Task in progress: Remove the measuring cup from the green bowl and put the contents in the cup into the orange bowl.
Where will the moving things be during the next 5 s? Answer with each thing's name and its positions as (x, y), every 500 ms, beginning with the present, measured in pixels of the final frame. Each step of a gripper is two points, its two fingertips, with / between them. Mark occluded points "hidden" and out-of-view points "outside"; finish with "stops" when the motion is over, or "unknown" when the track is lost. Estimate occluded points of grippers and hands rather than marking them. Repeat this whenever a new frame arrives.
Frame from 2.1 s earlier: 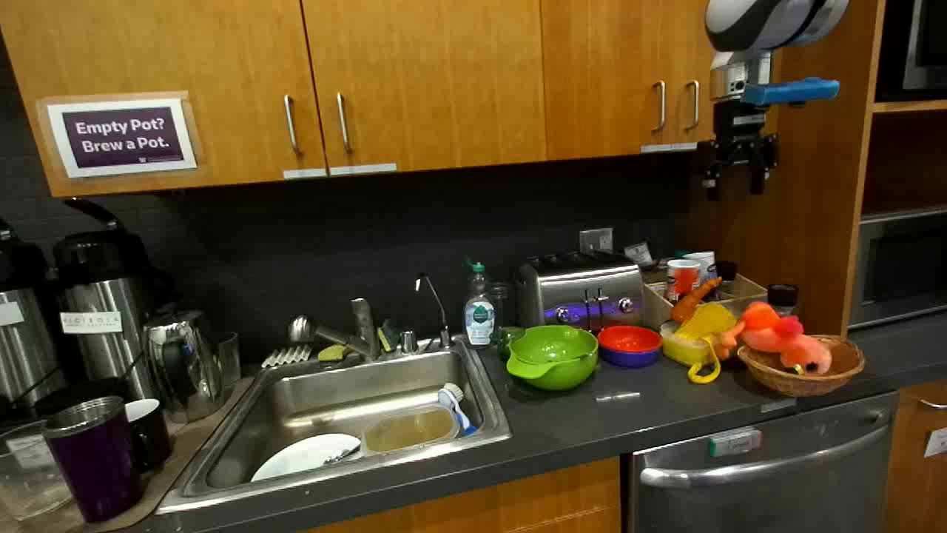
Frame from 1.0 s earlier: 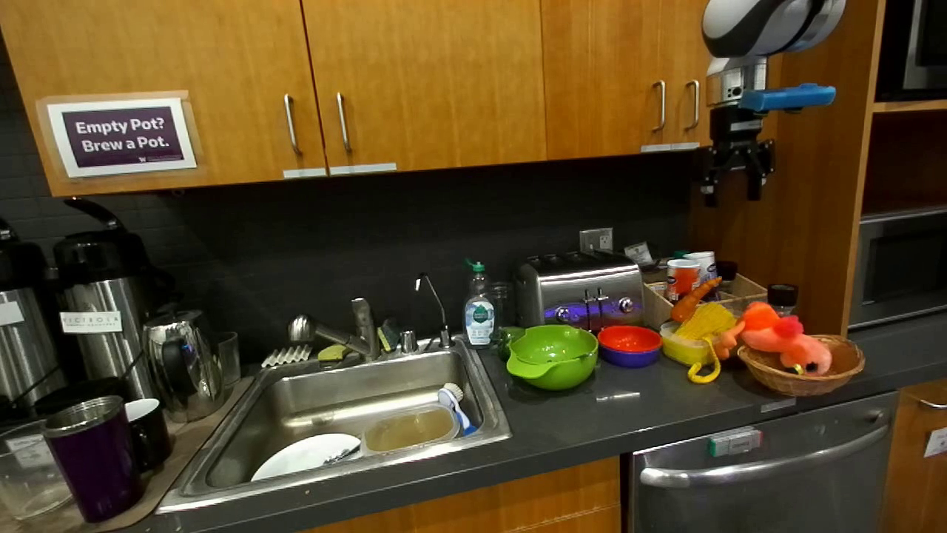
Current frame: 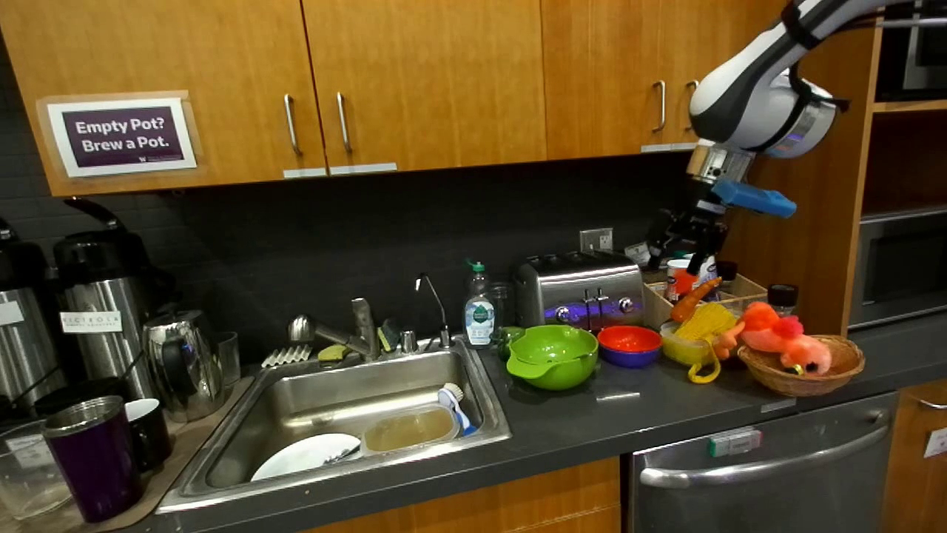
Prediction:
gripper: (690, 274)/(654, 268) (654, 303)/(623, 284) (640, 328)/(613, 299) (632, 337)/(605, 308) (633, 337)/(606, 308) (625, 340)/(601, 311) (605, 342)/(584, 314) (601, 338)/(581, 310) (602, 346)/(582, 314) stops

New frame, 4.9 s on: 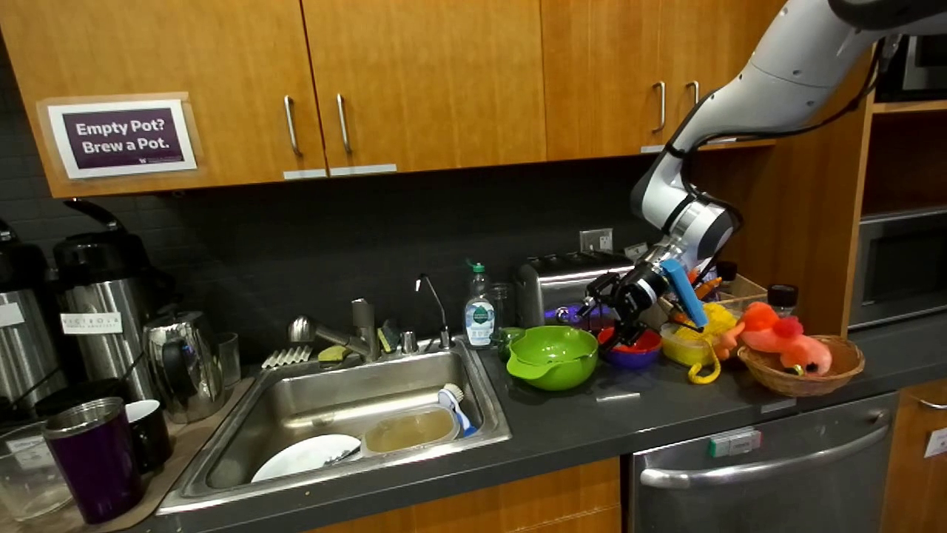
red measuring cup with grey handle: (558, 366) (558, 366) (558, 366) (558, 366) (558, 366) (558, 366) (556, 364) (552, 355) (547, 352) (543, 336) (553, 322)
gripper: (601, 350)/(581, 317) (607, 361)/(585, 328) (606, 363)/(586, 331) (599, 366)/(582, 334) (599, 371)/(582, 339) (594, 370)/(578, 339) (581, 366)/(573, 352) (572, 363)/(571, 361) (567, 360)/(566, 358) (561, 342)/(560, 340) (570, 327)/(569, 325)

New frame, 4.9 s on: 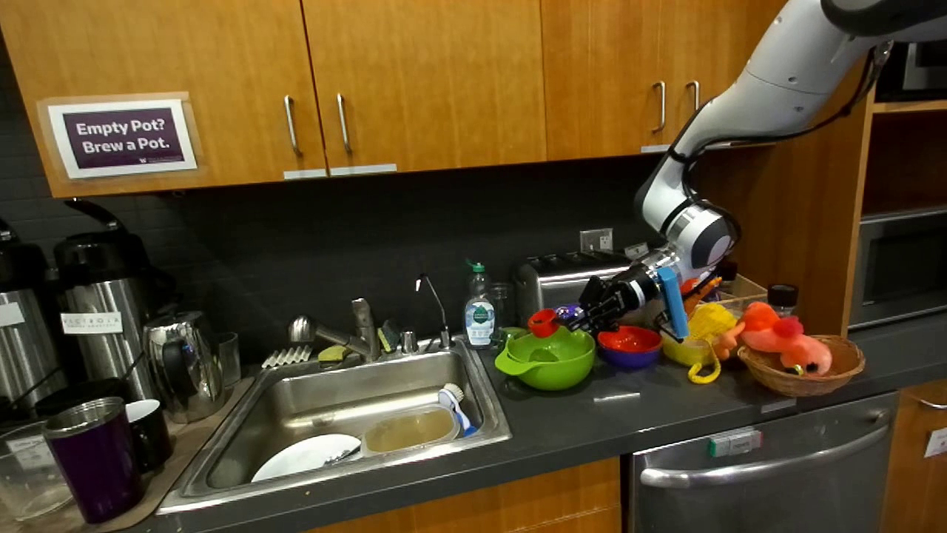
red measuring cup with grey handle: (549, 323) (576, 318) (602, 314) (625, 312) (641, 317) (646, 317) (646, 315) (647, 320) (646, 326) stops
gripper: (567, 328)/(567, 326) (590, 326)/(589, 324) (621, 321)/(620, 319) (648, 320)/(647, 318) (661, 327)/(660, 325) (666, 331)/(665, 330) (661, 325)/(660, 323) (663, 329)/(662, 328) (651, 344)/(650, 343) stops

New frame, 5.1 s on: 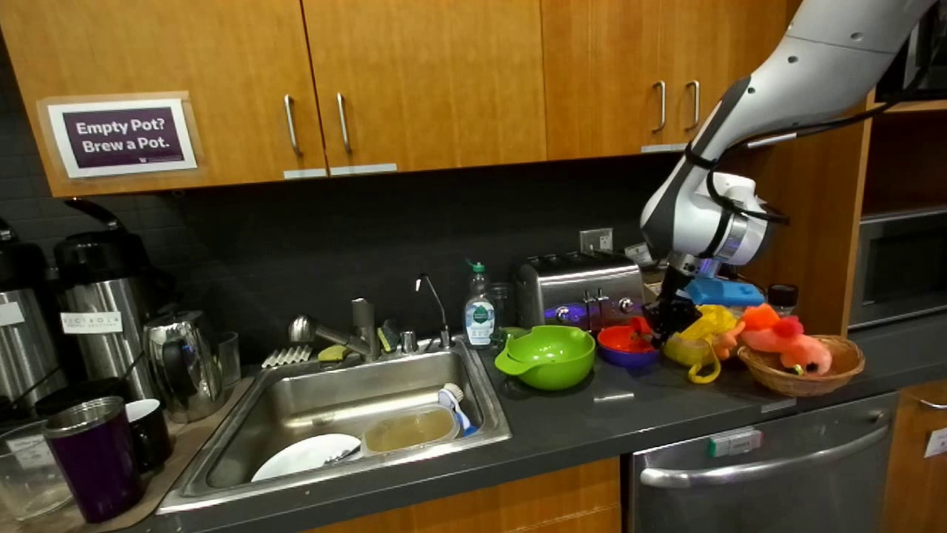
gripper: (658, 347)/(656, 347) (664, 344)/(662, 344) (660, 335)/(659, 335) (662, 331)/(661, 332) (662, 330)/(661, 331) (666, 333)/(665, 334) (673, 331)/(672, 332) (671, 328)/(670, 329) (665, 328)/(664, 329) stops

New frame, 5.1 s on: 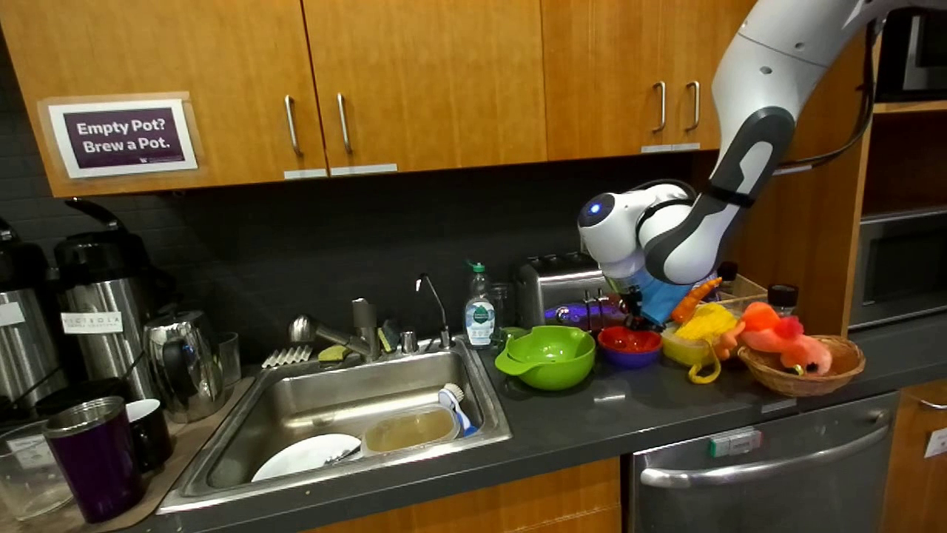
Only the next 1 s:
red measuring cup with grey handle: (638, 315) (631, 317) (616, 317)
gripper: (660, 326)/(658, 328) (654, 328)/(653, 329) (638, 339)/(636, 340)

